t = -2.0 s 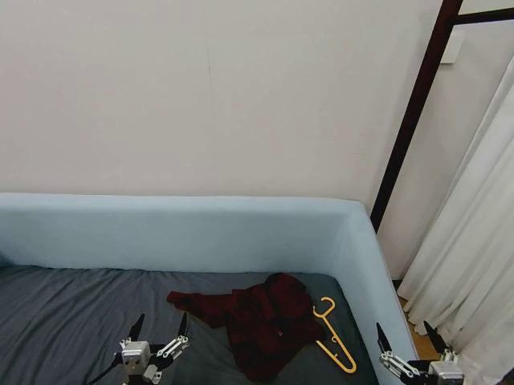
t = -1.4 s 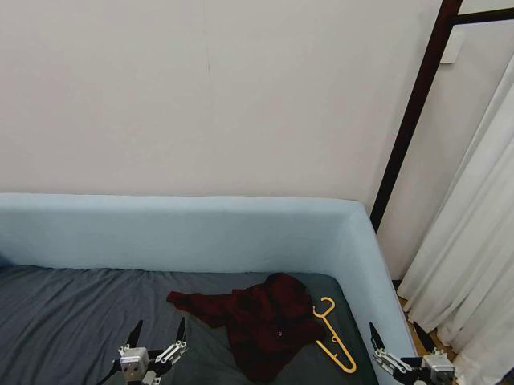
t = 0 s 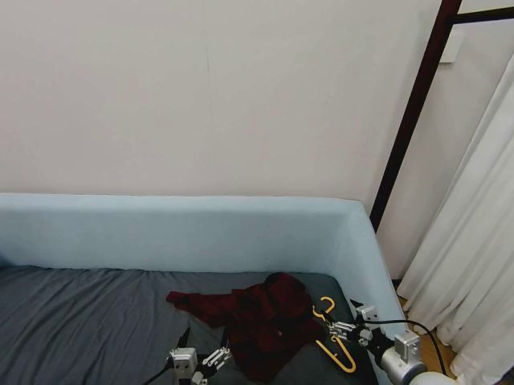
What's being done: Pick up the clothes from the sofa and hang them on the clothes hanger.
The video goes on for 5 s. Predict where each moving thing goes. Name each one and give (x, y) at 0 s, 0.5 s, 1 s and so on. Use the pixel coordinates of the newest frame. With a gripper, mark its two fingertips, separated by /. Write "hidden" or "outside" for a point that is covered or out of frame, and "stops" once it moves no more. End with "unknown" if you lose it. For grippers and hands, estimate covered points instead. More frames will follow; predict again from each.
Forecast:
dark red plaid shirt: (262, 320) (262, 320) (262, 320) (262, 320) (262, 320) (262, 320) (262, 319) (266, 310) (292, 277) (297, 278) (254, 322)
robot's left gripper: (191, 328)/(224, 327) (165, 348)/(199, 344) (157, 359)/(193, 354) (158, 356)/(194, 352) (159, 353)/(194, 348) (159, 353)/(195, 348) (160, 350)/(195, 346) (166, 342)/(201, 339) (166, 340)/(201, 337) (158, 344)/(194, 339) (145, 351)/(181, 344)
robot's right gripper: (351, 302)/(324, 311) (309, 308)/(287, 317) (280, 306)/(259, 314) (292, 298)/(273, 302) (300, 308)/(279, 313) (295, 311)/(286, 313) (290, 301)/(290, 301) (292, 256)/(292, 256) (316, 192)/(316, 192) (283, 219)/(283, 219) (241, 296)/(241, 296)

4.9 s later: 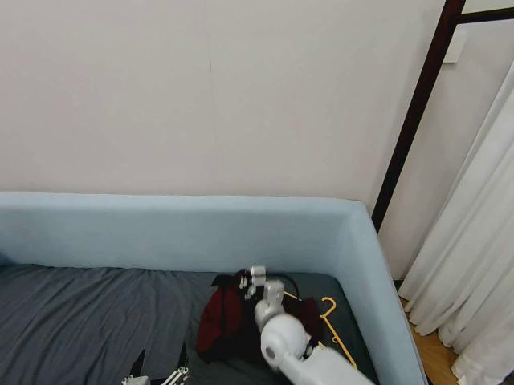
robot's left gripper: (145, 352)/(181, 345) (150, 351)/(185, 344) (155, 346)/(189, 340) (157, 342)/(191, 337) (156, 348)/(191, 344) (155, 346)/(191, 343) (154, 346)/(190, 342) (153, 346)/(190, 342) (154, 346)/(190, 341) (150, 348)/(182, 337) (158, 321)/(183, 310)
robot's right gripper: (244, 268)/(243, 268) (242, 337)/(242, 337) (262, 329)/(248, 335) (291, 307)/(266, 309) (293, 303)/(272, 302) (287, 302)/(267, 302) (289, 303)/(269, 302) (279, 303)/(269, 303) (273, 303)/(273, 303) (279, 303)/(279, 303) (286, 303)/(286, 303)

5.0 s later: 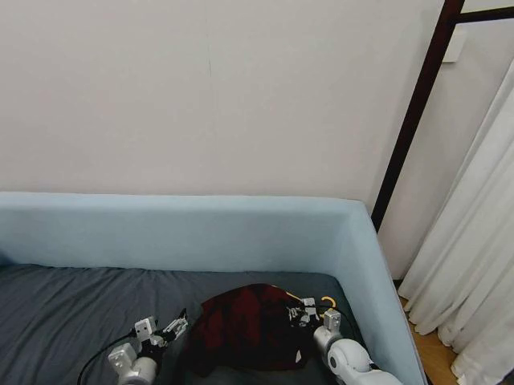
dark red plaid shirt: (253, 328) (253, 328) (253, 328) (253, 328) (254, 328) (253, 322) (252, 306) (255, 279) (247, 253) (249, 252) (241, 287)
robot's left gripper: (158, 321)/(183, 310) (184, 313)/(204, 303) (198, 314)/(217, 302) (205, 313)/(217, 304) (210, 310)/(212, 308) (208, 301)/(208, 301) (194, 254)/(194, 254) (189, 205)/(189, 205) (173, 154)/(173, 154) (168, 136)/(168, 136) (158, 167)/(158, 167)
robot's right gripper: (286, 303)/(286, 303) (288, 301)/(288, 301) (290, 300)/(290, 300) (293, 299)/(293, 299) (294, 300)/(294, 300) (295, 300)/(295, 300) (304, 274)/(304, 274) (314, 227)/(314, 227) (324, 171)/(324, 171) (341, 153)/(341, 153) (329, 182)/(329, 182)

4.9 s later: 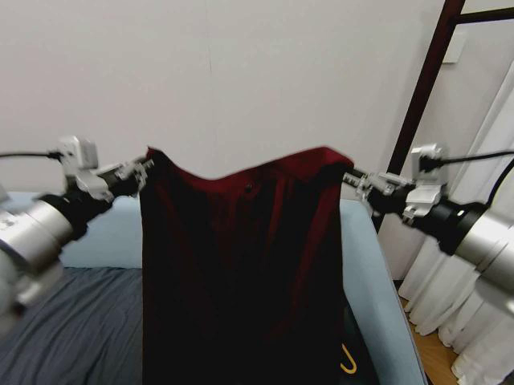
dark red plaid shirt: (243, 281) (236, 313) (238, 319) (239, 326) (241, 331) stops
robot's left gripper: (159, 161)/(159, 161) (179, 235)/(179, 235) (196, 238)/(196, 238) (196, 262)/(196, 262) (205, 267)/(205, 267) (200, 264)/(200, 264) (201, 263)/(201, 263) stops
robot's right gripper: (333, 173)/(333, 173) (303, 228)/(303, 228) (301, 239)/(301, 239) (293, 268)/(292, 268) (300, 275)/(294, 277) (315, 280)/(297, 284) (342, 309)/(320, 316) (341, 317)/(320, 325) (341, 323)/(320, 330) (335, 326)/(325, 329) (337, 326)/(336, 327)

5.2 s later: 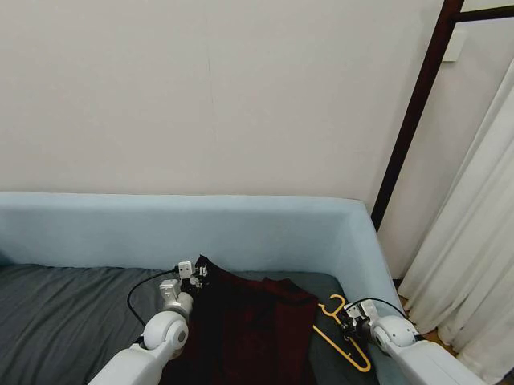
yellow plastic clothes hanger: (326, 324) (334, 298) (342, 273) (325, 278) (308, 284) (292, 288) (283, 287) (277, 286) (268, 288) (262, 286) (259, 278)
robot's left gripper: (205, 260)/(205, 260) (205, 261)/(205, 261) (206, 258)/(206, 258) (204, 255)/(204, 255) (211, 249)/(211, 249) (219, 249)/(219, 249) (232, 257)/(232, 257) (218, 253)/(218, 253) (224, 255)/(224, 255) (236, 259)/(236, 260) (250, 267)/(250, 267)
robot's right gripper: (341, 324)/(340, 325) (351, 298)/(350, 299) (359, 273)/(358, 274) (348, 279)/(347, 280) (333, 283)/(332, 284) (319, 290)/(318, 291) (301, 289)/(300, 290) (307, 286)/(306, 287) (292, 289)/(291, 290) (286, 285)/(285, 286) (274, 280)/(273, 281)

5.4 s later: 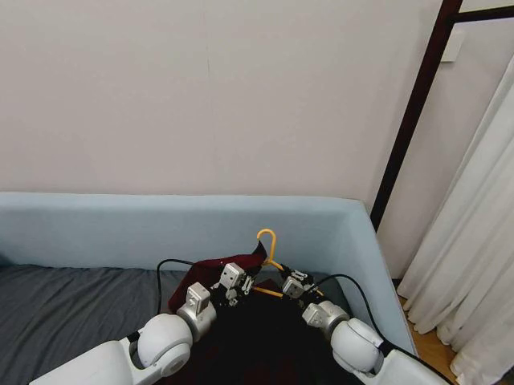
yellow plastic clothes hanger: (256, 271) (258, 266) (260, 261) (264, 260) (261, 257) (252, 255) (248, 253) (253, 251) stops
robot's left gripper: (259, 267)/(259, 267) (261, 276)/(261, 276) (252, 278)/(263, 287) (228, 269)/(253, 293) (207, 237)/(230, 258) (190, 234)/(207, 257) (201, 230)/(216, 252) (224, 246)/(229, 268) (233, 248)/(235, 256) (234, 255)/(234, 257) (232, 249)/(233, 251)
robot's right gripper: (282, 268)/(281, 269) (285, 254)/(284, 256) (281, 256)/(280, 257) (290, 253)/(289, 254) (288, 252)/(287, 253) (274, 246)/(273, 248) (273, 246)/(272, 247) (280, 244)/(279, 245) (282, 244)/(282, 245) (280, 246)/(279, 247) (285, 247)/(278, 255)

